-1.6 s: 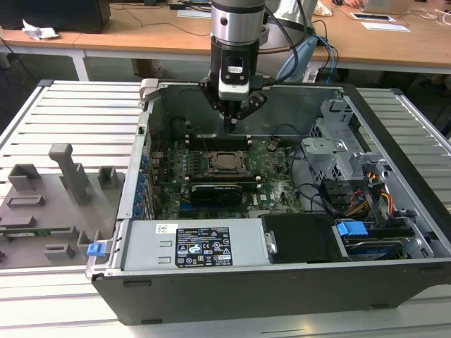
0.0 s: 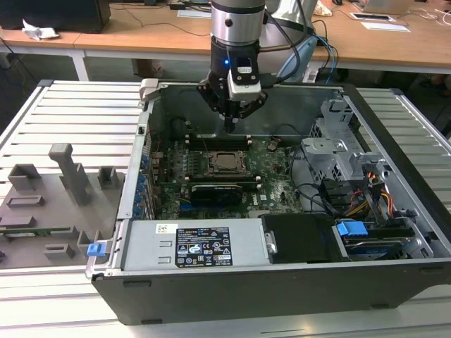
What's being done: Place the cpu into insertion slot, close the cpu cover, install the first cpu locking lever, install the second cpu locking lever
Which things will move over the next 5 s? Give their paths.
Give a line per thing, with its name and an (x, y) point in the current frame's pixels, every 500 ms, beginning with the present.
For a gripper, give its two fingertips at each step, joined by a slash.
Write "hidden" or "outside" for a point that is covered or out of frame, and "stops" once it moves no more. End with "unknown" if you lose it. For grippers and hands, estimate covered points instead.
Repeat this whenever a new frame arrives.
gripper: (229, 133)/(229, 133) (229, 133)/(229, 133) (229, 132)/(229, 132) (229, 132)/(228, 132) (225, 130)/(225, 130) (223, 132)/(222, 132) (218, 133)/(217, 133) (217, 133)/(216, 133) (216, 135)/(216, 135) (215, 137)/(215, 137) (211, 138)/(211, 138)

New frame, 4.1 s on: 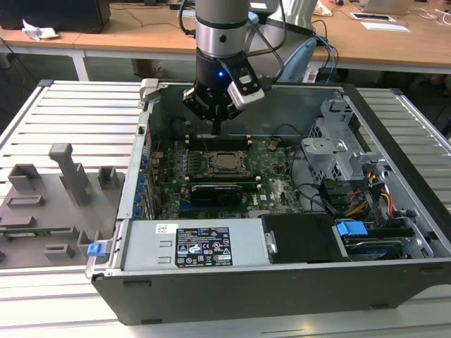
gripper: (216, 135)/(216, 135) (214, 137)/(214, 137) (210, 138)/(210, 138) (204, 139)/(204, 139) (201, 141)/(201, 141) (198, 141)/(198, 141) (195, 140)/(195, 140) (194, 139)/(194, 139) (194, 137)/(194, 137) (195, 136)/(195, 136) (199, 136)/(199, 136)

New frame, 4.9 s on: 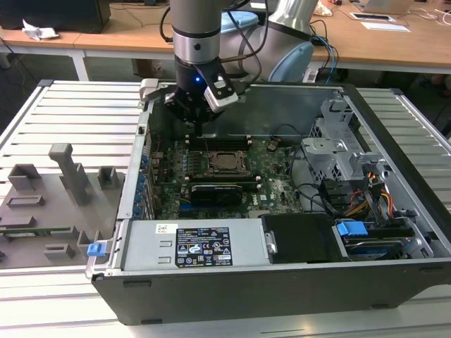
metal cpu locking lever: (206, 142) (210, 143) (214, 144) (218, 144) (222, 145) stops
gripper: (199, 136)/(198, 136) (201, 136)/(200, 136) (202, 137)/(201, 137) (205, 137)/(205, 137) (213, 137)/(213, 137) (217, 136)/(217, 136) (218, 137)/(217, 137) (223, 139)/(223, 139) (225, 141)/(225, 141) stops

